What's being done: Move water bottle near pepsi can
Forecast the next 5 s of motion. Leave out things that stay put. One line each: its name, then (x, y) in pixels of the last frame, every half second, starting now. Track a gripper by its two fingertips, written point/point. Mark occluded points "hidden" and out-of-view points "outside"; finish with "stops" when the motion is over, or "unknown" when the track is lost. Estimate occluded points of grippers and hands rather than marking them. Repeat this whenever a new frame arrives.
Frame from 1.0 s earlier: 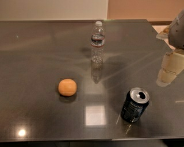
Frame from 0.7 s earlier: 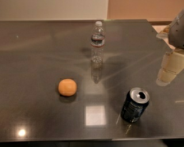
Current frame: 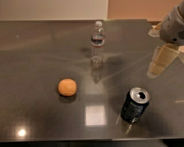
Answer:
robot gripper: (151, 76)/(150, 34) (143, 71)/(143, 33) (134, 67)/(137, 34) (126, 65)/(130, 35) (119, 61)/(124, 33) (112, 56)/(119, 31) (106, 52)/(115, 30) (101, 48)/(110, 28) (95, 44)/(105, 26) (93, 43)/(100, 27) (92, 41)/(96, 32)

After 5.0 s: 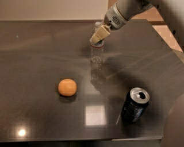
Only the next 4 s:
clear plastic water bottle: (97, 44) (105, 45) (112, 45) (119, 48) (124, 54) (124, 61) (123, 67) (121, 71) (120, 74)
robot gripper: (92, 41)/(96, 32) (100, 42)/(103, 33) (108, 42)/(110, 33) (115, 44)/(117, 35) (120, 50)/(122, 39) (119, 57)/(121, 46) (117, 63)/(118, 52) (115, 68)/(116, 56) (114, 71)/(116, 60)

